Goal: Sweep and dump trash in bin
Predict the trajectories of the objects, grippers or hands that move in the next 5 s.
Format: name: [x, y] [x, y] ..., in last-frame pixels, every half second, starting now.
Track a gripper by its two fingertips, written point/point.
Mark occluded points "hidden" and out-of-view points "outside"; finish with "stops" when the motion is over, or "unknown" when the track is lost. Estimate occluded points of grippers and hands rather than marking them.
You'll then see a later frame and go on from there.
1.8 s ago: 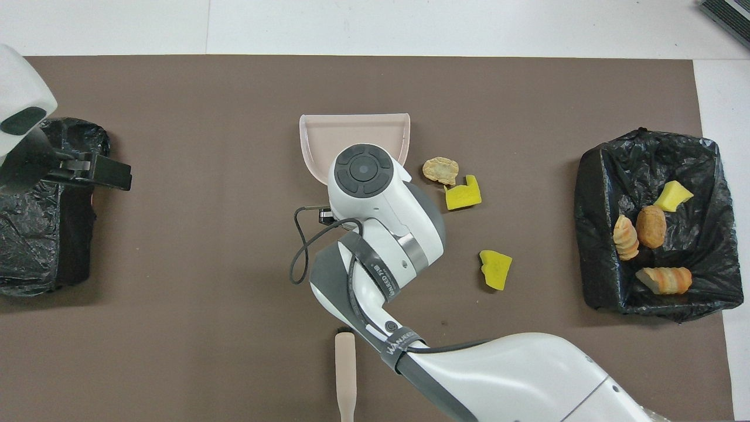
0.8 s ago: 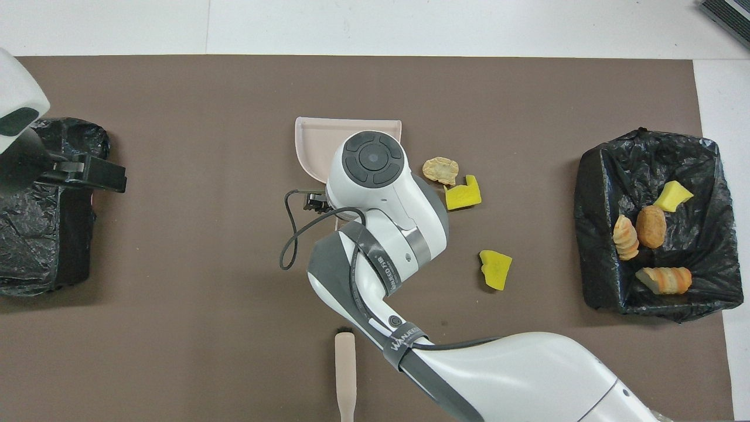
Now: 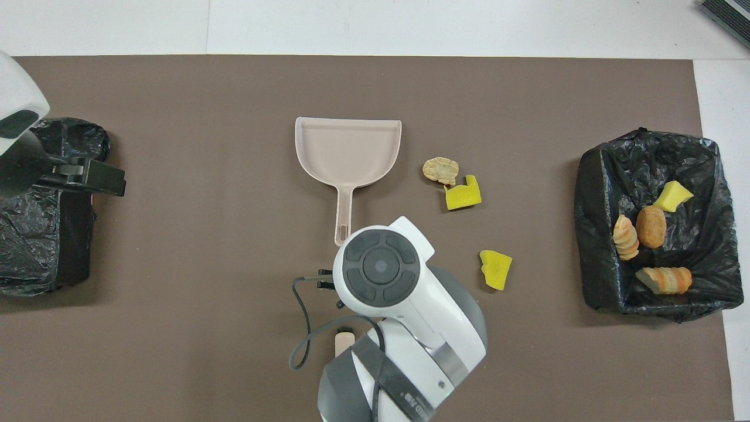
beige hand brush: [346, 389] [346, 389] [346, 389] [346, 389] [346, 389] [356, 377] [382, 344] [439, 307] [498, 295] [531, 300] [531, 303]
robot's left gripper: [118, 187]/[49, 182] [113, 187]/[44, 183] [113, 187]/[44, 183] [112, 188]/[43, 183] [132, 205]/[65, 199] [236, 225]/[178, 215] [280, 241]/[227, 228] [331, 231]/[284, 221] [360, 223]/[314, 220] [366, 219]/[322, 217] [381, 225]/[338, 224]
robot's right gripper: [389, 287]/[339, 284] [389, 360]/[339, 356] [376, 409]/[326, 409] outside outside outside [376, 382]/[364, 378] [434, 342]/[421, 337] [491, 330]/[479, 325] [531, 333]/[518, 328] [538, 343]/[525, 340]

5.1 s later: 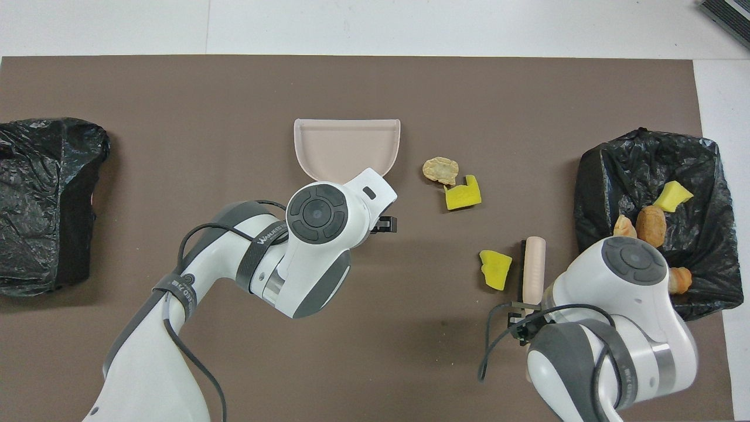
beige dustpan: [347, 165] [351, 164] [350, 159] [328, 158] [299, 171] [303, 201] [318, 230] [326, 233] stops
beige hand brush: [531, 304] [512, 292] [485, 275] [463, 257] [473, 237] [491, 217] [509, 199] [493, 201] [447, 209] [400, 231] [374, 252]
tan pastry piece: [441, 170] [441, 170] [441, 170] [439, 167] [434, 164] [432, 163] [432, 163] [427, 164] [400, 167] [373, 171] [361, 187]
yellow sponge scrap: [463, 193] [463, 193] [461, 192] [461, 191] [468, 193] [470, 193] [470, 193] [461, 196] [419, 206] [379, 238] [359, 268]
yellow sponge scrap: [496, 268] [489, 262] [467, 245] [440, 234] [433, 233] [431, 232] [431, 232] [428, 234] [415, 242] hidden hidden
robot's left gripper: [381, 224]/[338, 223] [370, 224]/[348, 224] [352, 216]/[337, 213] [300, 200]/[286, 192] [233, 197]/[226, 183] [233, 213]/[232, 197] [247, 242]/[247, 226] [254, 241]/[255, 226] stops
robot's right gripper: [536, 343]/[523, 340] [516, 329]/[504, 326] [484, 311]/[472, 307] [451, 299]/[439, 296] [472, 274]/[458, 272] [506, 251]/[493, 252] [529, 223]/[517, 226] [512, 228]/[501, 232] [470, 232]/[460, 236] [418, 260]/[408, 265] [393, 288]/[383, 294]

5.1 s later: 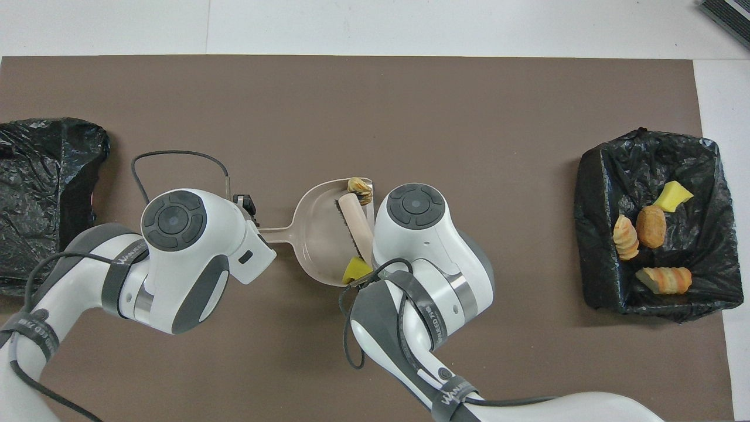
beige dustpan: [325, 233] [326, 234] [326, 235] [325, 238] [323, 243] [318, 240] [312, 231] [278, 205] [192, 176] [86, 159] [17, 157]
beige hand brush: [371, 254] [433, 249] [468, 271] [448, 290] [393, 296] [372, 293] [378, 304] [368, 327] [352, 345] stops
tan pastry piece: [360, 189] [339, 212] [340, 215] [341, 218] [341, 224] [335, 221] [329, 210] [295, 183] [205, 153] [93, 137] [19, 127]
yellow sponge scrap: [357, 271] [373, 273] [375, 273] [373, 277] [351, 281] [332, 274] [325, 264] [296, 240] [216, 212] [115, 196] [35, 192]
yellow sponge scrap: hidden [410, 254] [410, 254] [410, 254] [373, 254] [348, 248] [343, 238] [311, 211] [227, 178] [122, 158] [38, 152]
robot's left gripper: [254, 243]/[254, 225] [254, 241]/[254, 227] [254, 242]/[254, 227] [254, 242]/[254, 227] [251, 241]/[254, 226] [243, 236]/[245, 222] [246, 236]/[248, 221] [211, 210]/[211, 195] [99, 192]/[97, 175] outside outside
robot's right gripper: [394, 290]/[384, 295] [453, 291]/[441, 295] [484, 307]/[471, 309] [460, 333]/[448, 333] [398, 333]/[386, 331] [367, 334]/[355, 332] [391, 341]/[378, 339] [370, 383]/[357, 383] [362, 391]/[350, 391] [378, 374]/[335, 376] [412, 321]/[360, 331]

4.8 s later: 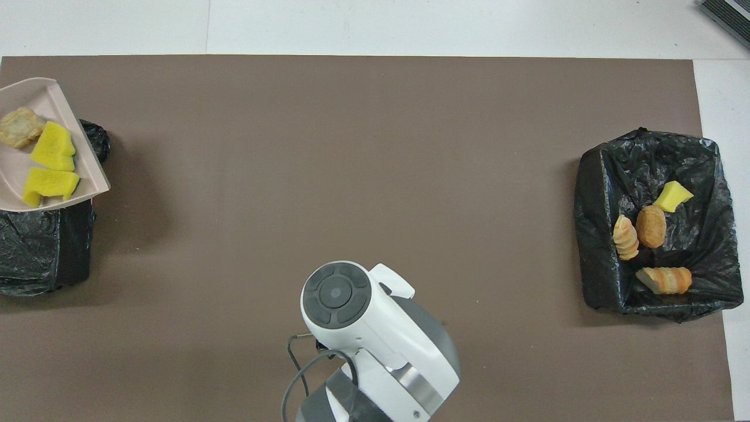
beige dustpan: [23, 149] [3, 176] [1, 188] hidden hidden hidden [2, 171] [43, 168] [143, 170] [239, 166] [302, 158]
tan pastry piece: [19, 127] hidden hidden [43, 188] [48, 188] [50, 189] [50, 189] hidden hidden [50, 189] [50, 189]
yellow sponge scrap: [50, 185] [3, 207] hidden [5, 219] [4, 215] [4, 213] hidden [4, 213] hidden hidden [4, 213]
yellow sponge scrap: [54, 145] [3, 167] [0, 183] hidden hidden hidden hidden hidden hidden hidden hidden
robot's left gripper: outside outside outside outside outside outside outside outside [61, 205]/[54, 188] [179, 221]/[168, 207] [280, 227]/[265, 219]
robot's right gripper: [395, 343]/[345, 348] [457, 283]/[403, 303] [534, 227]/[478, 250] [611, 180]/[549, 202] [708, 170]/[638, 181] [726, 192]/[657, 192] [723, 214]/[655, 213] [729, 219]/[659, 217] [728, 214]/[660, 211] [720, 213]/[652, 211] [720, 213]/[653, 211]

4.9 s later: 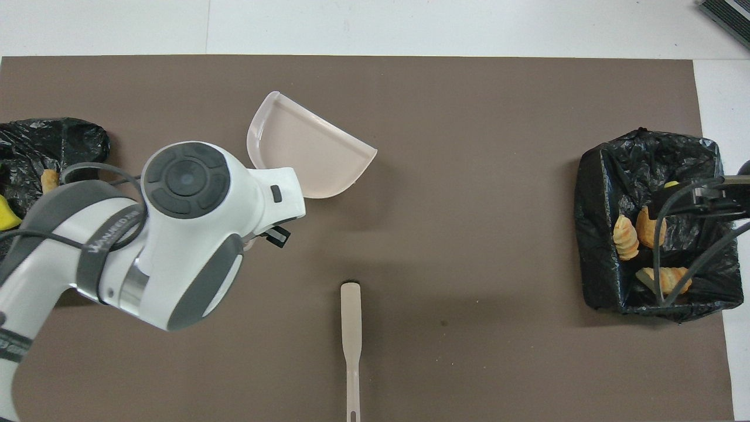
beige dustpan: [298, 158] [322, 155] [346, 152] [360, 158] stops
robot's left gripper: [267, 227]/[252, 219] [319, 218]/[304, 214] [348, 214]/[333, 213] [361, 219]/[347, 218] [355, 214]/[319, 209] [307, 189]/[261, 185] [220, 186]/[167, 184] [137, 217]/[75, 212] [97, 245]/[26, 239] [90, 233]/[18, 228] [89, 233]/[17, 228]

